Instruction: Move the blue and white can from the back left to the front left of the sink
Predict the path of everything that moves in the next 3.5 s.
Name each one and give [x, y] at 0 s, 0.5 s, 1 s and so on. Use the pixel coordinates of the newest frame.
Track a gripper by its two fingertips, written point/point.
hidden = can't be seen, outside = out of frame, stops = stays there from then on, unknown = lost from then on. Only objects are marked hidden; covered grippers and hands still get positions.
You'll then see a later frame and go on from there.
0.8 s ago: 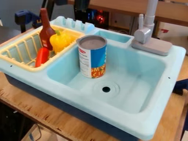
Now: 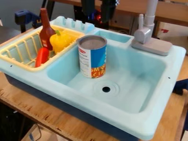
blue and white can: [93, 57] [93, 57] [92, 57] [90, 58] [84, 63] [81, 70] [78, 72] [78, 72]
black robot gripper: [88, 15]/[105, 22] [92, 26]/[109, 32] [93, 35]/[109, 41] [89, 42]/[106, 48] [83, 48]/[102, 52] [78, 56]/[99, 60] [74, 55]/[96, 59] [75, 41]/[96, 45]

